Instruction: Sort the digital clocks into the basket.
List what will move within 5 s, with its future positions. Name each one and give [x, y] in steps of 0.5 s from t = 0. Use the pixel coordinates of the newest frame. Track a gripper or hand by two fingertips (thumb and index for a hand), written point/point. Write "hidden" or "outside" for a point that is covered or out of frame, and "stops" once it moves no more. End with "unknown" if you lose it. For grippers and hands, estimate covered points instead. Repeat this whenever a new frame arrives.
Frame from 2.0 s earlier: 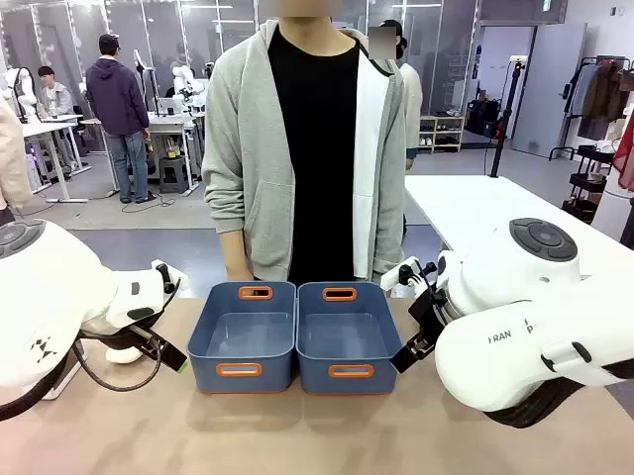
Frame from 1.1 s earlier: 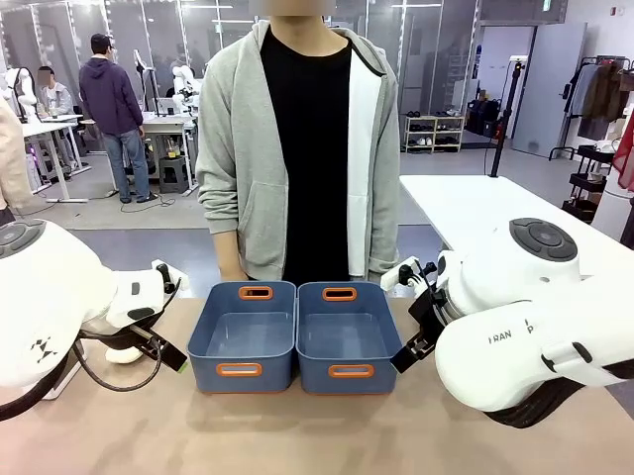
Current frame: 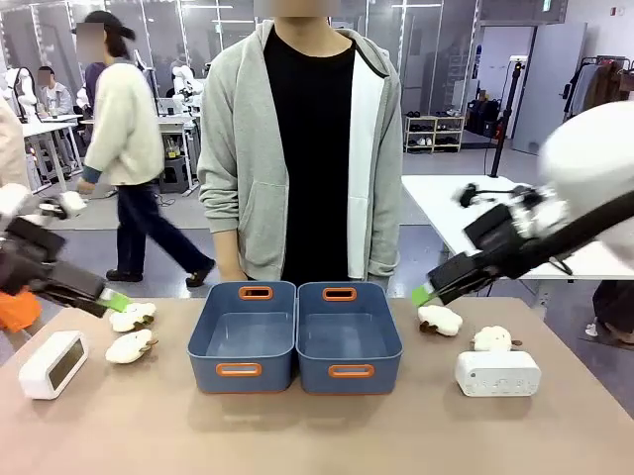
white plush sheep: [133, 317] [133, 317] [133, 317] [133, 317] [144, 316] [170, 287] [250, 319] [253, 342] stops
hand on the left: [250, 292]/[240, 305] [250, 292]/[240, 305] [248, 287]/[236, 301] [168, 283]/[149, 298] [167, 304]/[149, 319] [175, 277]/[166, 290] [262, 298]/[250, 319] [273, 333]/[259, 355] [275, 300]/[261, 316] [268, 280]/[259, 290] [251, 290]/[242, 301]
hand on the right: outside outside outside outside [380, 305]/[384, 317] [387, 305]/[391, 317] [398, 302]/[403, 315] [411, 296]/[414, 310] [399, 295]/[402, 307] [385, 288]/[388, 298] [385, 281]/[388, 291]
robot's left gripper: [129, 310]/[109, 311] outside outside outside stops
robot's right gripper: [438, 302]/[411, 302] [547, 297]/[547, 272] outside outside outside outside outside outside [561, 318]/[575, 347] [559, 323]/[581, 359] [522, 330]/[543, 366]

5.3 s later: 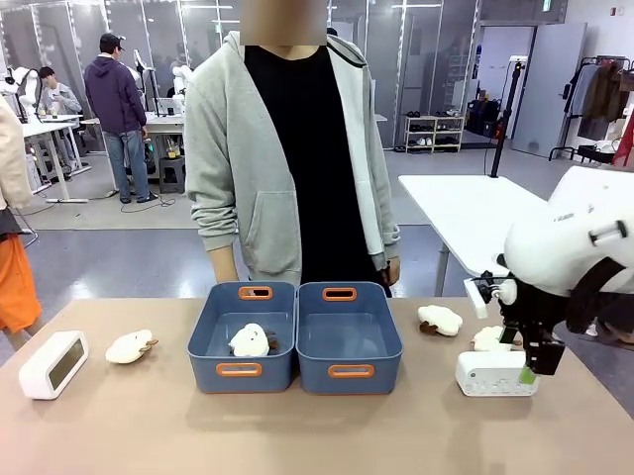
white digital clock: [498, 374] [498, 374] [510, 362] [529, 343] [549, 324] [621, 307] [621, 305] [559, 305] [485, 304] [411, 304] [369, 315]
white plush sheep: [440, 321] [440, 321] [429, 307] [411, 284] [393, 261] [278, 297] [243, 330] [236, 333] [230, 331] [224, 329] [223, 329]
hand on the left: [241, 296]/[232, 308] [269, 291]/[260, 304] [281, 288]/[272, 300] [283, 286]/[274, 297] [284, 283]/[275, 294] [265, 278]/[255, 288] [252, 276]/[243, 286] [246, 280]/[238, 291] [242, 286]/[233, 297] [239, 291]/[229, 304] [242, 291]/[233, 304]
hand on the right: [384, 277]/[388, 287] [395, 288]/[400, 298] [397, 284]/[404, 297] [393, 270]/[402, 286] [389, 256]/[401, 276] [268, 295]/[281, 310] [232, 312]/[229, 335] outside outside outside outside
robot's right gripper: [505, 345]/[523, 380] [492, 354]/[509, 388] [492, 364]/[502, 388] [494, 363]/[502, 381] [524, 318]/[534, 338] outside [624, 301]/outside [628, 301]/outside [548, 284]/[554, 303] [401, 291]/[400, 310] [368, 308]/[365, 324]

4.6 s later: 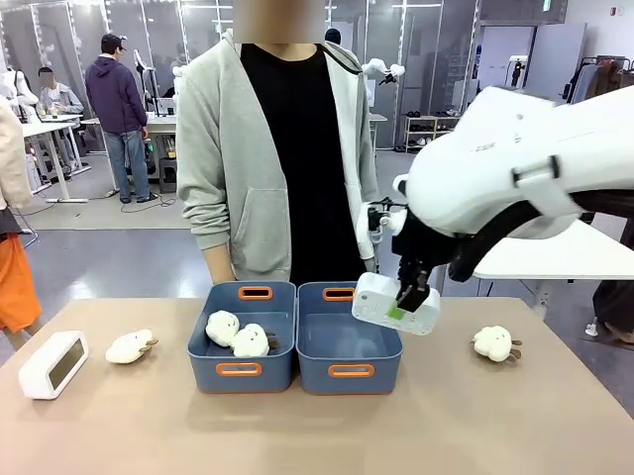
white digital clock: [396, 304] [362, 318] [353, 341] [351, 358] stops
white plush sheep: [131, 346] [131, 346] [131, 346] [131, 346] [131, 346] [131, 346] [131, 346] [133, 348] [146, 341] [164, 312] [196, 282]
hand on the left: [238, 292]/[228, 305] [244, 291]/[234, 304] [262, 286]/[253, 299] [278, 281]/[269, 294] [273, 279]/[264, 292] [243, 279]/[233, 292] [189, 293]/[172, 308] [150, 330]/[118, 346] [167, 339]/[134, 355] [182, 311]/[154, 324] [214, 276]/[184, 290]
robot's right gripper: [396, 296]/[394, 315] [361, 311]/[358, 327] [350, 336]/[350, 357] [350, 330]/[354, 361] [350, 330]/[355, 361] [350, 330]/[355, 361] [365, 302]/[364, 325] [455, 342]/[447, 343] [578, 361]/[585, 338] [625, 376]/outside [614, 370]/[628, 346]

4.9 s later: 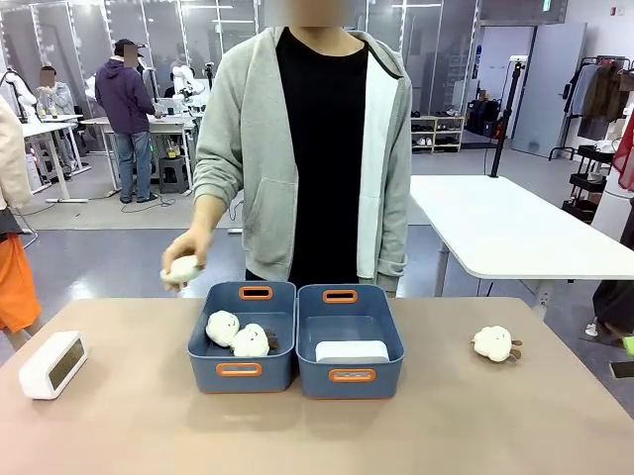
white digital clock: [54, 365] [54, 365] [54, 365] [54, 365] [54, 365] [56, 364] [88, 339] [157, 298] [172, 254] [141, 208] [111, 161]
white plush sheep: [183, 270] [247, 329] [249, 318] stops
white plush sheep: [494, 343] [494, 343] [494, 343] [494, 343] [494, 343] [494, 343] [494, 345] [486, 341] [428, 329] [340, 314] [253, 299]
hand on the left: [201, 265]/[168, 277] [263, 320]/[247, 340] [272, 284]/[251, 295] [265, 286]/[248, 297] [258, 287]/[245, 299] [260, 285]/[251, 298] [274, 281]/[265, 294] [282, 279]/[274, 290] [277, 278]/[269, 287] [264, 277]/[256, 286] [251, 276]/[243, 285]
hand on the right: [382, 307]/[386, 319] [399, 299]/[403, 312] [393, 292]/[398, 303] [389, 290]/[394, 301] [386, 287]/[390, 298] [415, 285]/[424, 295] [457, 315]/[484, 325] [464, 333]/[489, 342] [413, 324]/[430, 335] [329, 312]/[343, 327] [246, 300]/[257, 320]
robot's left gripper: outside outside outside [50, 356]/[3, 360] [67, 364]/[21, 365] [61, 379]/[51, 378] [84, 368]/[60, 368] [167, 290]/[152, 294] [239, 299]/[229, 300] [287, 289]/[275, 293] [102, 174]/[98, 187]

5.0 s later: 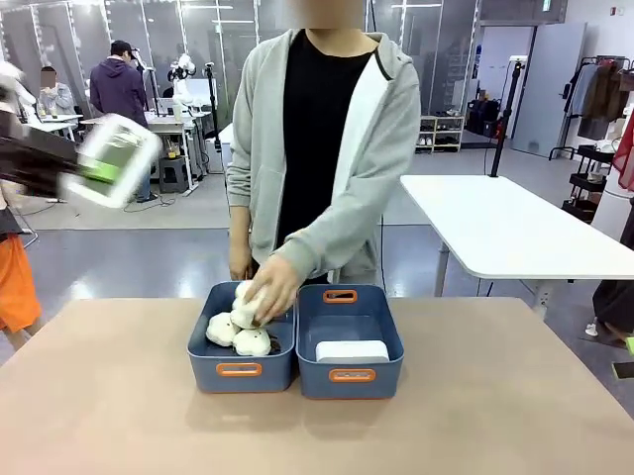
white digital clock: [111, 161] [69, 151] [26, 142] [182, 219] [275, 276] [289, 295] [293, 289] [328, 288] [343, 304] [344, 332] [342, 336]
white plush sheep: [253, 299] [244, 320] [236, 342] stops
hand on the left: [251, 276]/[243, 285] [264, 280]/[255, 290] [277, 283]/[267, 296] outside outside outside outside outside outside outside outside
hand on the right: [246, 300]/[257, 320] [303, 287]/[314, 300] [360, 274]/[371, 281] [382, 276]/[388, 284] [385, 278]/[389, 287] [383, 279]/[387, 288] [389, 284]/[390, 294] [401, 295]/[404, 307] [401, 301]/[405, 314] [394, 303]/[398, 316] outside
robot's left gripper: [102, 174]/[98, 187] outside [6, 147]/[8, 164] [187, 227]/[177, 233] [291, 297]/[277, 296] [294, 308]/[280, 306] [299, 303]/[284, 302] [346, 297]/[329, 297] [346, 307]/[330, 305] [354, 318]/[330, 314] [360, 311]/[331, 306]

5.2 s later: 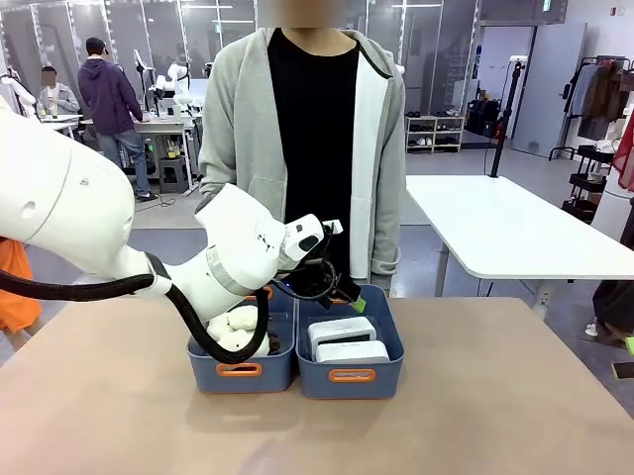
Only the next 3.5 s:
hand on the left: outside outside outside [249, 284]/[240, 298] [251, 284]/[242, 298] [248, 285]/[239, 299] [242, 287]/[232, 300] [234, 287]/[223, 301]
robot's left gripper: [362, 308]/[333, 305] [355, 300]/[329, 313] [284, 258]/[275, 292] [111, 260]/[131, 299] outside/[16, 329] outside/[6, 327] stops

